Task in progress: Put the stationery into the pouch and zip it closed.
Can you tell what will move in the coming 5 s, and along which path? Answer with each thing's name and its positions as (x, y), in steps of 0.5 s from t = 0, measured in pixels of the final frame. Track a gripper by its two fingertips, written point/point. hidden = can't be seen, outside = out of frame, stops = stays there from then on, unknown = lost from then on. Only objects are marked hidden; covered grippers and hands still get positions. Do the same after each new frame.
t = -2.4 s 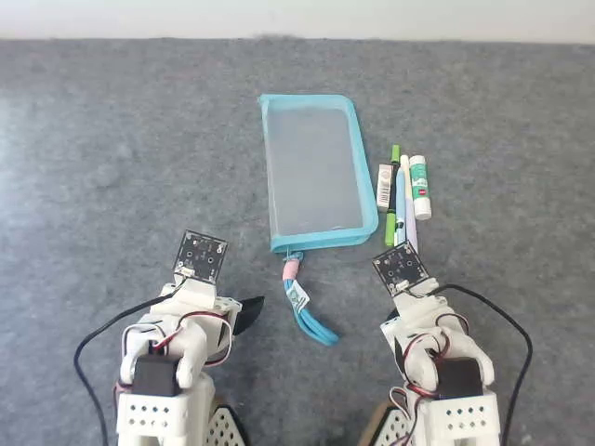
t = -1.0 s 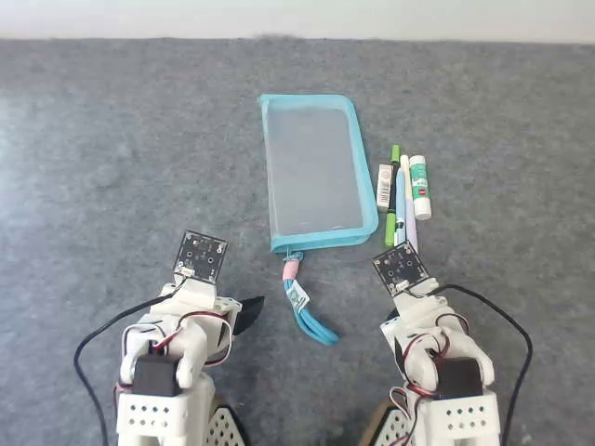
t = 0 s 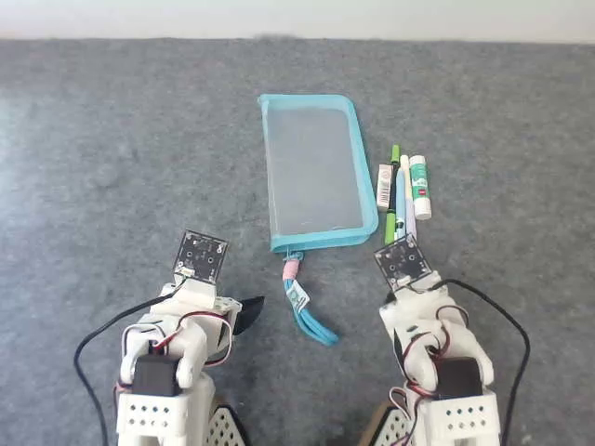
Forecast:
right gripper: (390, 289)/(400, 285) (374, 248)/(392, 241) (304, 244)/(326, 231) (287, 272)/(312, 257) (288, 277)/(309, 263) (293, 275)/(308, 265) (301, 273)/(311, 266) (319, 271)/(328, 265) (313, 272)/(324, 264) (307, 273)/(319, 263) (304, 271)/(315, 262)

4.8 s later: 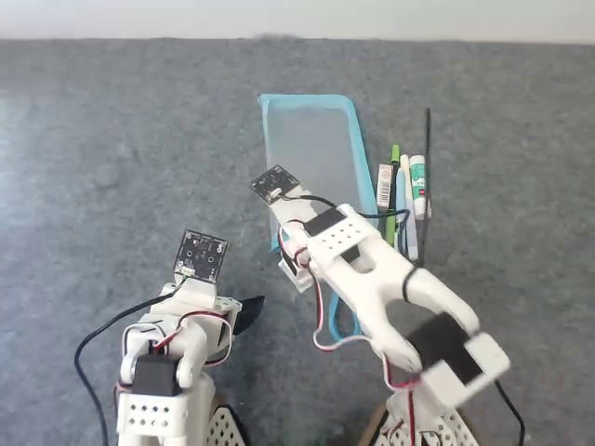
blue mesh zipper pouch: (316, 171) (315, 168) (315, 167) (317, 170) (326, 179) (324, 191) (315, 193) (314, 188) (315, 187) (314, 190) (317, 191)
left gripper: (201, 284)/(264, 296) (201, 284)/(264, 296) (201, 284)/(264, 296) (201, 284)/(264, 296) (200, 280)/(263, 292) (187, 248)/(255, 259) (165, 208)/(244, 219) (179, 219)/(258, 232) (193, 217)/(269, 233) (209, 216)/(280, 236) (217, 212)/(281, 232)
right gripper: (303, 273)/(316, 263) (305, 268)/(313, 261) (305, 262)/(311, 258) (306, 256)/(312, 252) (318, 255)/(324, 250) (317, 258)/(324, 254) (299, 243)/(306, 239) (297, 230)/(303, 225) (301, 224)/(308, 220) (297, 231)/(303, 226) (294, 242)/(301, 237)

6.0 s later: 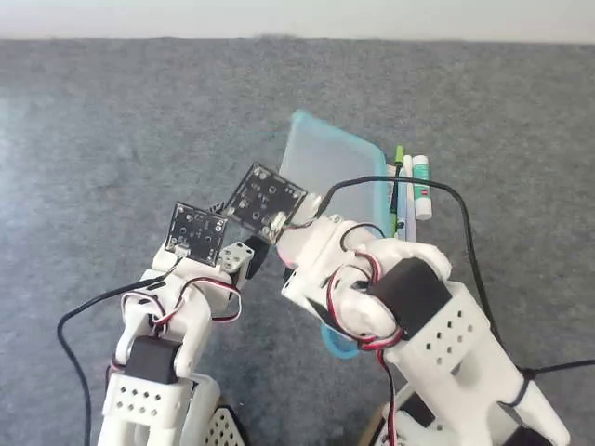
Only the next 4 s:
blue mesh zipper pouch: (324, 191) (313, 194) (301, 194) (285, 186) (304, 193) (323, 200) (353, 209) (377, 214) (367, 223)
left gripper: (231, 202)/(275, 221) (233, 203)/(246, 208) (223, 211)/(232, 214) (207, 212)/(216, 214) (225, 220)/(233, 222) (244, 228)/(251, 230) (270, 242)/(277, 245) (289, 253)/(295, 257) (285, 256)/(291, 262)
right gripper: (291, 266)/(297, 261) (298, 269)/(305, 264) (334, 250)/(340, 245) (362, 243)/(369, 240) (351, 252)/(358, 248) (340, 261)/(347, 257) (336, 274)/(344, 269) (337, 283)/(344, 278) (341, 316)/(348, 309)

